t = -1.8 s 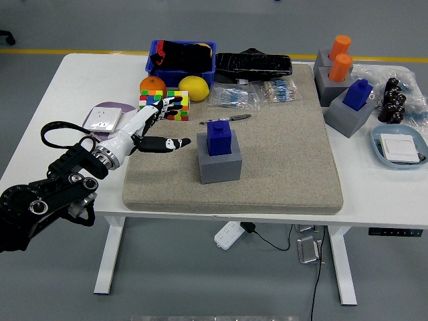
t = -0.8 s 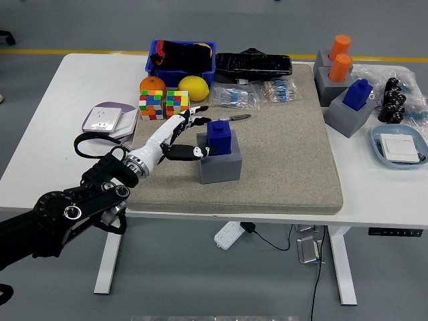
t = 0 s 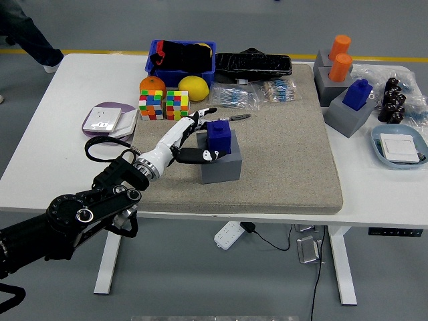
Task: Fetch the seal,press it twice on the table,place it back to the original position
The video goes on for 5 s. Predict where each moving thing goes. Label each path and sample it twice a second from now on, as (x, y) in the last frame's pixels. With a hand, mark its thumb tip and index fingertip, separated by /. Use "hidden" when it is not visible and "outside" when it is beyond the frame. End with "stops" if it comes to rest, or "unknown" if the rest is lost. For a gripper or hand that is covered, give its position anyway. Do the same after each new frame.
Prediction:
blue square seal: (219, 138) (219, 138) (219, 138) (219, 134) (207, 115) (175, 102) (153, 119) (150, 136) (151, 146) (153, 136) (178, 113)
black and white robot hand: (225, 153)/(216, 110) (224, 152)/(215, 109) (222, 147)/(214, 108) (222, 142)/(213, 104) (211, 123)/(199, 84) (179, 108)/(164, 72) (157, 123)/(140, 92) (156, 139)/(137, 111) (157, 149)/(138, 121) (159, 140)/(141, 112) (183, 120)/(166, 85)

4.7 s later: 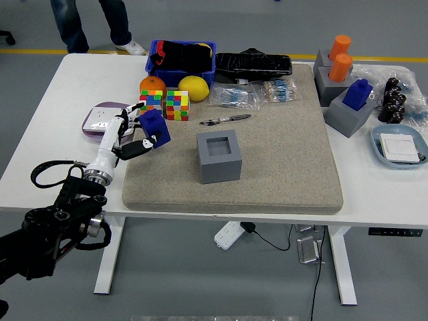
blue square seal: (154, 128) (191, 110) (216, 121) (217, 128) (221, 133) (220, 132) (219, 133) (218, 136) (219, 137) stops
black and white robot hand: (160, 133)/(143, 104) (195, 117)/(180, 81) (219, 128)/(211, 91) (220, 135)/(212, 99) (224, 140)/(217, 104) (224, 139)/(217, 103) (223, 140)/(216, 104) (222, 142)/(216, 106) (223, 145)/(217, 109) (223, 148)/(218, 111) (225, 153)/(215, 109)

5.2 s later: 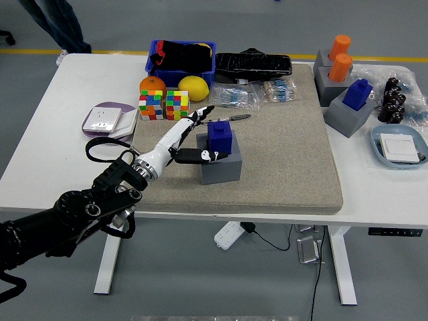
black and white robot hand: (227, 155)/(213, 107) (184, 96)/(166, 66) (137, 67)/(111, 39) (99, 66)/(65, 33) (97, 65)/(62, 31) (95, 68)/(61, 35) (96, 67)/(62, 33) (94, 67)/(60, 33) (96, 66)/(63, 33) (99, 64)/(65, 29) (98, 62)/(65, 26)

